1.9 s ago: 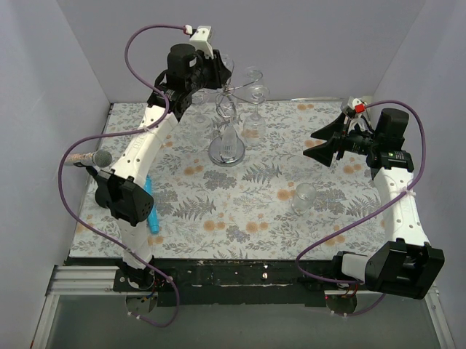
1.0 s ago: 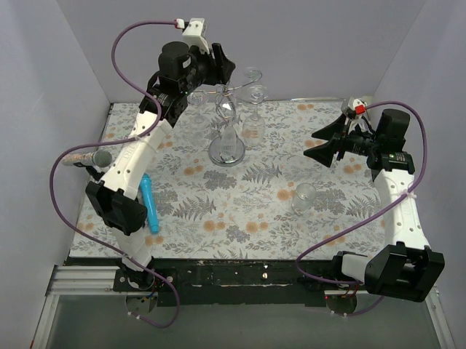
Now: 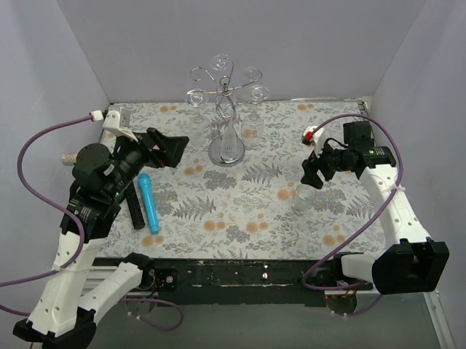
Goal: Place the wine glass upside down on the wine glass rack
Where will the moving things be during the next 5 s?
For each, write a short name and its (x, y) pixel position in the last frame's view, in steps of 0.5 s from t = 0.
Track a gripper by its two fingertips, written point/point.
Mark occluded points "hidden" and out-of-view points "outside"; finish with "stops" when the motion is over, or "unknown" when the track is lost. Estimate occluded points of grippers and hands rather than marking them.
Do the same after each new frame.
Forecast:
clear wine glass: (303, 198) (303, 198) (303, 198) (303, 199) (304, 199) (301, 200) (301, 191) (301, 187) (298, 183) (293, 181) (290, 181)
robot's left gripper: (162, 133)/(187, 136) (165, 149)/(189, 151) (169, 153)/(192, 156) (171, 158)/(193, 162) (175, 161)/(195, 165) (180, 165)/(198, 168) (188, 175)/(204, 178) (206, 187)/(219, 188) (232, 204)/(246, 207) (246, 204)/(261, 201) (262, 197)/(274, 193)
robot's right gripper: (301, 181)/(311, 164) (304, 182)/(314, 170) (308, 189)/(316, 180) (310, 190)/(313, 187) (311, 189)/(311, 189) (308, 189)/(308, 189) (307, 180)/(307, 180) (309, 176)/(309, 176) (310, 172)/(310, 172) (303, 169)/(303, 169) (301, 168)/(301, 168)

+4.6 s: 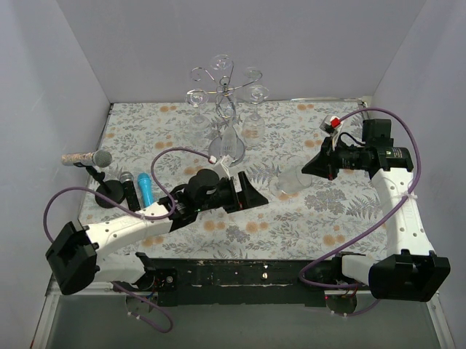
clear wine glass: (291, 180) (290, 181) (289, 182) (286, 184) (272, 191) (256, 197) (251, 198) (251, 196) (247, 193) (237, 185) (221, 176)
robot's left gripper: (252, 204)/(267, 200) (264, 195)/(273, 192) (273, 189)/(274, 188) (268, 191)/(269, 190) (253, 195)/(254, 195) (235, 192)/(236, 193) (236, 182)/(237, 184) (242, 178)/(242, 179) (241, 178)/(241, 179) (230, 172)/(230, 174) (209, 165)/(210, 166)
robot's right gripper: (302, 169)/(302, 169) (301, 168)/(301, 168) (301, 168)/(301, 168) (300, 176)/(301, 174) (298, 183)/(302, 174) (298, 183)/(302, 173) (298, 182)/(303, 172) (299, 178)/(303, 168) (296, 175)/(300, 166) stops

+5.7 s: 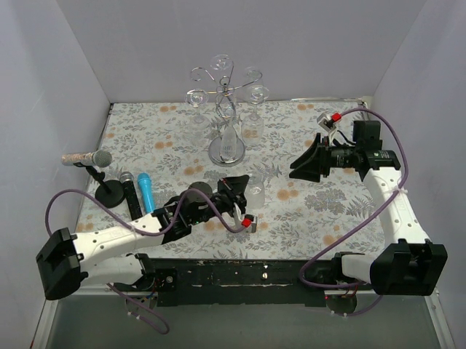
clear wine glass: (254, 192) (264, 193) (275, 195) (276, 194) stops
robot's left gripper: (248, 177)/(248, 178) (269, 181)/(269, 182) (274, 185)/(273, 186) (275, 183)/(273, 188) (263, 178)/(268, 206) (241, 178)/(263, 202) (233, 186)/(246, 184) (240, 194)/(248, 187) (245, 193)/(252, 185) (249, 194)/(257, 185) (263, 193)/(270, 186)
robot's right gripper: (289, 173)/(290, 165) (284, 176)/(287, 179) (279, 181)/(280, 183) (279, 184)/(279, 184) (282, 183)/(282, 183) (284, 185)/(284, 185) stops

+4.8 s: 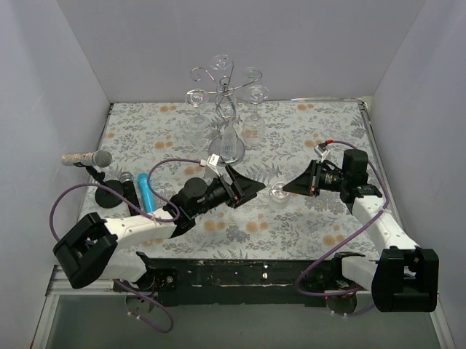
clear wine glass: (279, 193) (280, 193) (279, 193) (274, 194) (254, 196) (218, 178) (184, 144) (167, 107) (174, 89) (181, 90) (187, 92)
robot's left gripper: (256, 193)/(264, 185) (273, 193)/(278, 188) (278, 192)/(279, 191) (274, 191)/(274, 191) (254, 195)/(255, 195) (222, 181)/(222, 180) (185, 144)/(186, 144) (164, 101)/(164, 100) (173, 81)/(173, 80) (180, 82)/(180, 81) (185, 85)/(185, 83)
robot's right gripper: (283, 187)/(283, 187) (283, 186)/(283, 186) (283, 187)/(283, 187) (281, 186)/(282, 187) (285, 183)/(287, 181) (304, 170)/(307, 165) (309, 176)/(312, 170) (313, 179)/(315, 171) stops

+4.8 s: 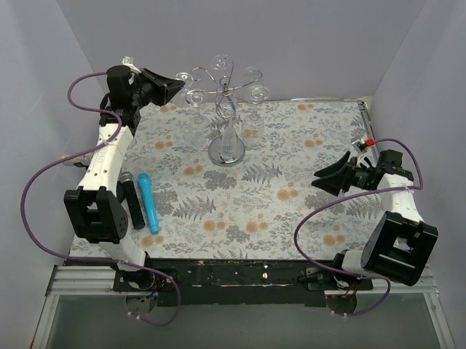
clear wine glass: (184, 91) (191, 92) (198, 94) (201, 90) (203, 87) (204, 84) (201, 82) (198, 83) (197, 86) (197, 89) (196, 89)
robot's left gripper: (183, 83)/(183, 82) (188, 85)/(188, 83) (196, 86)/(197, 85) (200, 80)/(200, 79) (202, 78)/(203, 77) (202, 75)/(202, 73) (196, 71)/(196, 70) (192, 72)/(192, 71) (190, 76)/(190, 74) (191, 79)/(191, 78) (190, 81)/(190, 79)

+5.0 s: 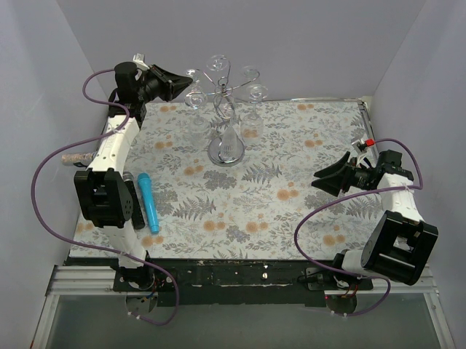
robot's left gripper: (190, 81)/(190, 79) (188, 82)/(189, 78) (173, 88)/(176, 74) (145, 101)/(158, 83) (141, 128)/(159, 114) (150, 155)/(169, 144) (148, 161)/(169, 152) (148, 164)/(170, 156) (150, 166)/(173, 161) stops
robot's right gripper: (312, 181)/(315, 173) (312, 181)/(315, 173) (312, 181)/(315, 173) (312, 182)/(315, 172) (316, 182)/(322, 172) (330, 175)/(347, 161) (342, 163)/(368, 154) (339, 162)/(365, 153) stops

